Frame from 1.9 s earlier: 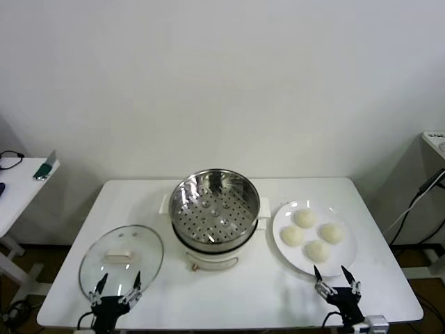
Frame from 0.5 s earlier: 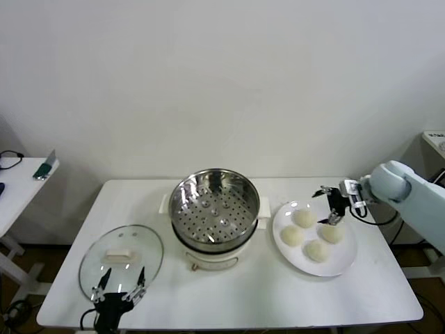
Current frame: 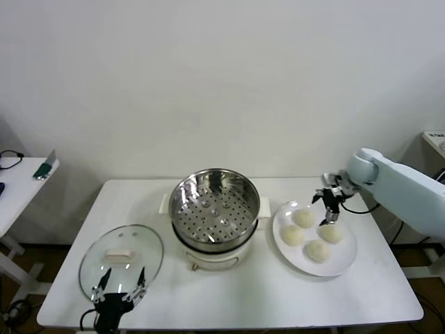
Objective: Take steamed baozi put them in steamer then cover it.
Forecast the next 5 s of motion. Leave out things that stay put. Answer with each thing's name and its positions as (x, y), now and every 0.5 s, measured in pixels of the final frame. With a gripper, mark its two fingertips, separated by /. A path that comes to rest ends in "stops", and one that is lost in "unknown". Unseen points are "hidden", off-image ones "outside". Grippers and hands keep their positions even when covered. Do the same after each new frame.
white baozi: (305, 218) (304, 218) (292, 204) (273, 182) (254, 160) (240, 166) (228, 180) (216, 193) stops
robot's right gripper: (313, 205)/(320, 227) (308, 209)/(314, 230) (305, 210)/(309, 227) (300, 195)/(305, 211) (241, 151)/(256, 166) (210, 177)/(230, 182) (209, 192)/(228, 194) (206, 192)/(230, 194) (236, 166)/(260, 179) (297, 179)/(310, 203) (305, 216)/(311, 240)

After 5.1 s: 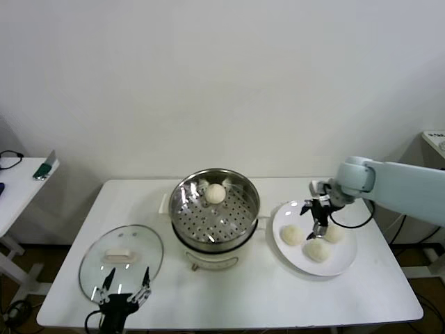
white baozi: (292, 235) (292, 235) (291, 234) (286, 206) (276, 185) (243, 194) (210, 204) (191, 209) stops
robot's right gripper: (303, 218)/(309, 242) (296, 223)/(299, 246) (294, 226)/(296, 243) (297, 211)/(300, 229) (264, 167)/(267, 186) (207, 178)/(210, 198) (194, 197)/(197, 215) (194, 193)/(199, 217) (249, 176)/(257, 200) (309, 210)/(317, 235) (316, 233)/(323, 258)

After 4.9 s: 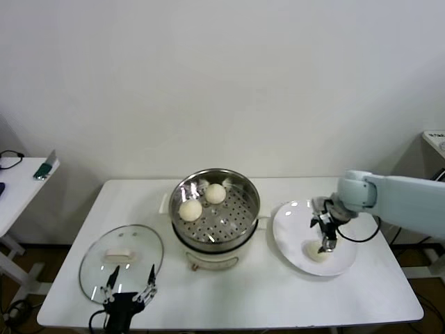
white baozi: (318, 250) (318, 250) (316, 246) (302, 193) (241, 184) (228, 206) (215, 227) (213, 231) stops
robot's right gripper: (315, 230)/(323, 255) (320, 239)/(326, 263) (317, 237)/(322, 256) (296, 182)/(307, 200) (231, 181)/(253, 193) (209, 217)/(232, 222) (204, 228)/(230, 233) (216, 207)/(243, 215) (285, 176)/(303, 197) (329, 203)/(339, 226) (336, 219)/(343, 242)

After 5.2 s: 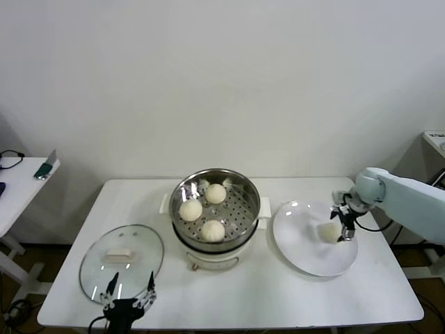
white baozi: (332, 232) (330, 229) (320, 209) (279, 178) (238, 188) (237, 200) (236, 209) stops
robot's left gripper: (120, 270)/(154, 269) (121, 270)/(155, 269) (122, 268)/(156, 268) (121, 263)/(155, 262) (119, 263)/(153, 262) (120, 264)/(154, 263) (120, 263)/(153, 262) (121, 263)/(155, 262) (120, 257)/(154, 257) (115, 251)/(148, 252) (103, 245)/(138, 249)
robot's right gripper: (335, 220)/(342, 243) (335, 224)/(340, 242) (323, 200)/(329, 219) (276, 166)/(283, 186) (238, 183)/(246, 202) (237, 197)/(245, 216) (232, 196)/(242, 219) (233, 164)/(235, 189) (271, 124)/(255, 143) (331, 152)/(307, 163) (344, 225)/(318, 230)

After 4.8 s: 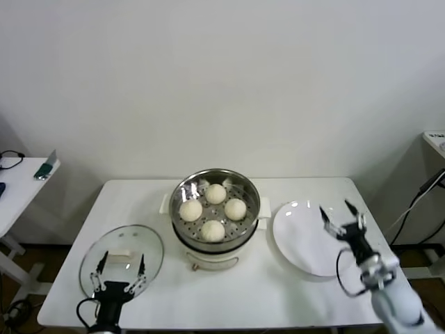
glass lid with white handle: (122, 264) (122, 264) (122, 264) (122, 264) (122, 264) (120, 262) (126, 247) (140, 225) (153, 203) (194, 198) (215, 202)
robot's left gripper: (110, 249)/(145, 252) (93, 242)/(125, 250) (100, 251)/(117, 262) (107, 244)/(119, 257) (111, 241)/(117, 250) (113, 244)/(114, 246) (102, 230)/(103, 232) (92, 197)/(94, 199) (127, 178)/(128, 180) (183, 173)/(184, 175) (206, 177)/(207, 179)
robot's right gripper: (343, 202)/(318, 209) (348, 243)/(321, 245) (356, 254)/(327, 253) (360, 260)/(330, 258) (362, 263)/(332, 261) (362, 264)/(332, 261) (365, 264)/(334, 261) (368, 260)/(337, 257) (364, 254)/(333, 252) (364, 251)/(334, 247) (367, 250)/(337, 246)

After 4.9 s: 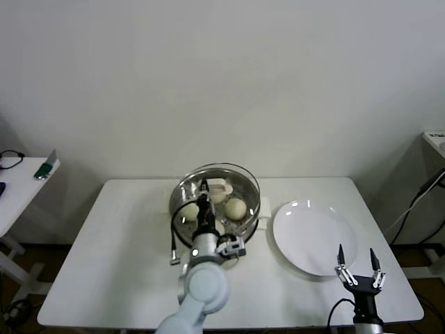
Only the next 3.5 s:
robot's left gripper: (204, 176)/(204, 178) (209, 180)/(209, 181) (208, 181)/(209, 183) (209, 182)/(209, 184) (209, 179)/(212, 190) (190, 175)/(203, 195) (123, 190)/(154, 203) (101, 230)/(133, 232)
robot's right gripper: (367, 250)/(337, 246) (368, 250)/(338, 246) (368, 251)/(337, 246) (368, 251)/(337, 246) (365, 249)/(335, 245) (359, 250)/(329, 246) (355, 249)/(326, 246) (350, 253)/(322, 251)

